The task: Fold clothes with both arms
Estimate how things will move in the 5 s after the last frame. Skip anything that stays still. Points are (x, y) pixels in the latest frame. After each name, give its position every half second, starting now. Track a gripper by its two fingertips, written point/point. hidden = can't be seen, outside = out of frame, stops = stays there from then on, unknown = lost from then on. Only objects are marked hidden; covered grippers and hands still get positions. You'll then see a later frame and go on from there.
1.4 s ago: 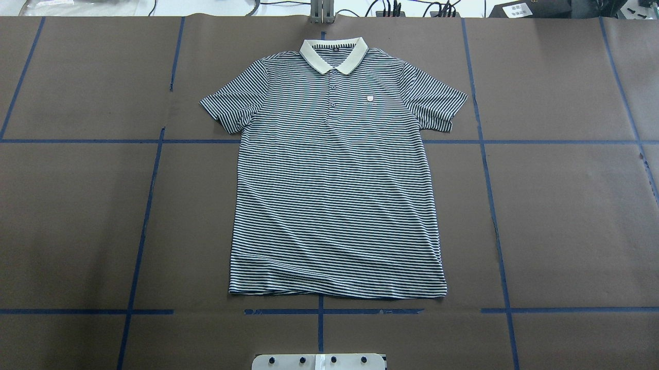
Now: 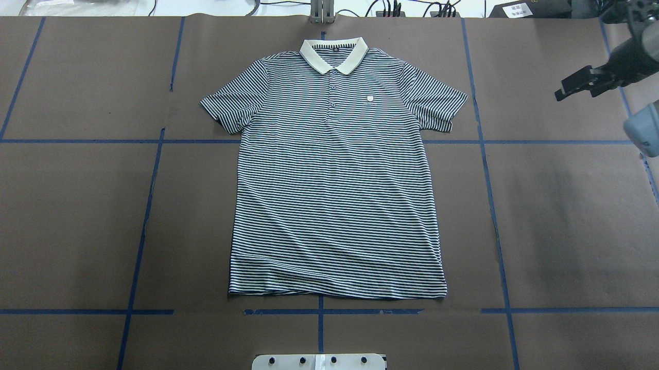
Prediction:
robot's left gripper: outside outside/(34, 60) (22, 46)/(59, 56) (26, 43)/(64, 52) (27, 42)/(64, 51) (27, 41)/(64, 50) (28, 40)/(65, 49) (28, 39)/(65, 49) (28, 40)/(65, 49) (30, 40)/(67, 50) (63, 49)/(101, 54)
robot's right gripper: (561, 97)/(593, 93) (477, 92)/(510, 92) (449, 88)/(482, 86) (446, 96)/(478, 93) (449, 100)/(477, 97) (457, 100)/(466, 99) (453, 93)/(454, 92) (431, 85)/(432, 85) (390, 81)/(390, 81) (369, 82)/(382, 80) (371, 73)/(404, 70)

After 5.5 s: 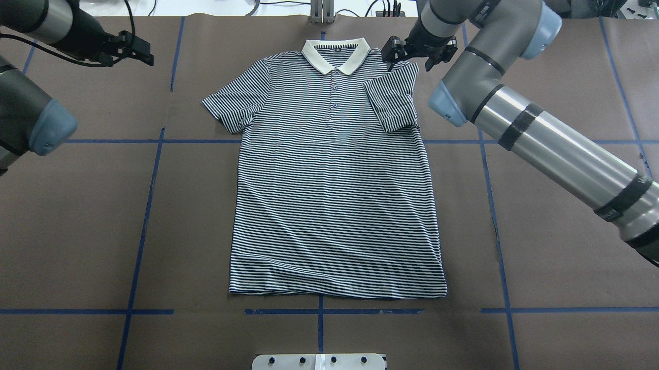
robot's left gripper: (137, 67)/(175, 64) (180, 79)/(216, 74) (196, 95)/(229, 91) (195, 99)/(227, 96) (197, 100)/(225, 98) (202, 100)/(221, 99) (214, 98)/(214, 98) (234, 81)/(235, 81) (264, 79)/(265, 79) (288, 88)/(289, 87) (293, 86)/(297, 84)
robot's right gripper: (403, 73)/(439, 73) (439, 87)/(478, 86) (443, 90)/(483, 88) stops

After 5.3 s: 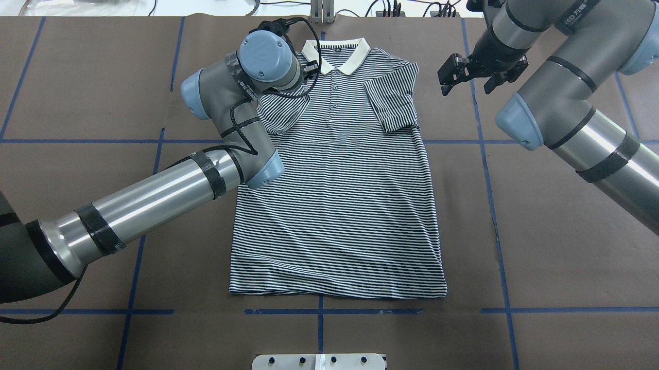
robot's left gripper: (291, 86)/(304, 81) (282, 98)/(315, 87) (235, 119)/(275, 111) (212, 125)/(255, 118) (214, 125)/(257, 118) (216, 124)/(259, 118) (216, 125)/(259, 118) (215, 127)/(258, 120) (204, 185)/(245, 173) (213, 272)/(252, 256) (212, 291)/(249, 275)
robot's right gripper: (444, 93)/(483, 91) (446, 102)/(485, 102) (438, 167)/(480, 170) (420, 239)/(459, 246) (417, 269)/(457, 276) (418, 279)/(457, 286) (428, 284)/(444, 287) (435, 287)/(436, 287) (430, 283)/(431, 283) (426, 277)/(426, 277) (425, 274)/(426, 274)

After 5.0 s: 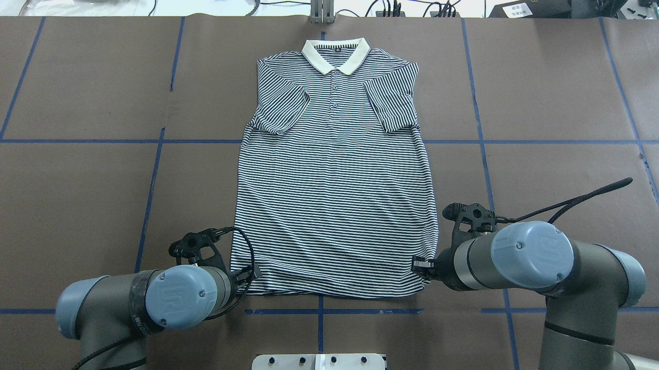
striped polo shirt: (336, 177) (336, 177) (336, 177) (336, 177) (333, 185) (327, 212) (322, 219) (322, 194) (321, 179) (319, 167) (320, 164)
robot's left gripper: (212, 291)/(249, 275) (215, 290)/(247, 276) (224, 288)/(243, 281) (234, 285)/(235, 285) (231, 287)/(232, 287) (220, 333)/(221, 332) (209, 355)/(211, 354) (208, 274)/(210, 273) (200, 220)/(201, 220) (205, 159)/(206, 159) (199, 149)/(200, 149)
robot's right gripper: (425, 274)/(425, 274) (425, 273)/(426, 273) (425, 272)/(426, 272) (426, 272)/(427, 272) (429, 275)/(430, 275) (437, 303)/(437, 303) (437, 315)/(438, 315) (432, 246)/(433, 246) (420, 174)/(421, 174) (415, 133)/(416, 133) (420, 116)/(420, 116)

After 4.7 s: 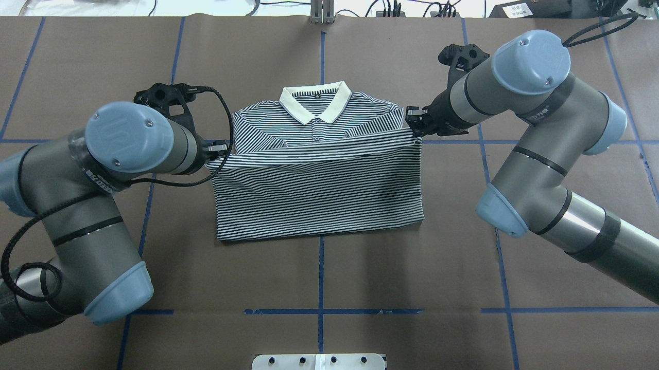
striped polo shirt: (319, 166) (320, 161) (318, 159) stops
robot's left gripper: (201, 151)/(202, 150) (197, 149)/(198, 148) (194, 138)/(195, 137) (205, 120)/(206, 120) (210, 113)/(211, 112) (218, 109)/(219, 109) (218, 108)/(226, 106) (206, 110)/(238, 102) (209, 105)/(246, 96) (212, 106)/(249, 96) (214, 107)/(251, 96)
robot's right gripper: (415, 123)/(416, 124) (423, 111)/(424, 111) (415, 100)/(416, 100) (414, 97)/(415, 97) (407, 94)/(408, 94) (404, 92)/(405, 92) (399, 91)/(405, 93) (389, 87)/(421, 95) (395, 126)/(429, 134) (394, 168)/(430, 175) (396, 186)/(431, 192)

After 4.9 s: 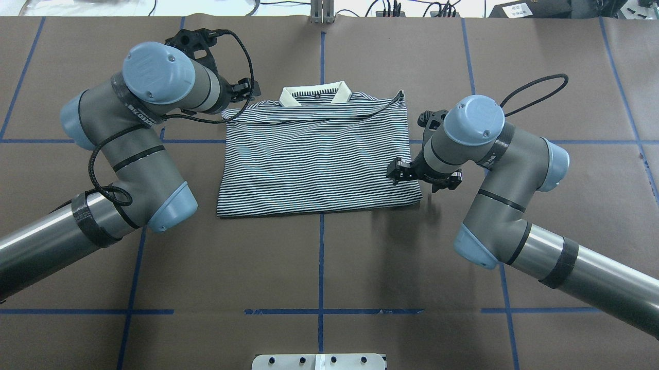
striped polo shirt: (318, 154) (323, 157) (328, 161) (344, 177) (374, 214) (390, 245) (390, 252) stops
robot's left gripper: (214, 107)/(251, 96) (214, 107)/(252, 97) (216, 108)/(253, 97) (223, 110)/(261, 100) (234, 121)/(272, 111) (247, 141)/(286, 130) (259, 214)/(295, 195) (260, 262)/(294, 240) (261, 270)/(293, 249) (267, 264)/(289, 250) (278, 255)/(279, 254)
robot's right gripper: (396, 183)/(431, 190) (399, 191)/(425, 196) (411, 198)/(412, 198) (440, 235)/(441, 235) (473, 319)/(475, 319) (462, 343)/(487, 344) (439, 266)/(481, 273) (435, 220)/(476, 231) stops

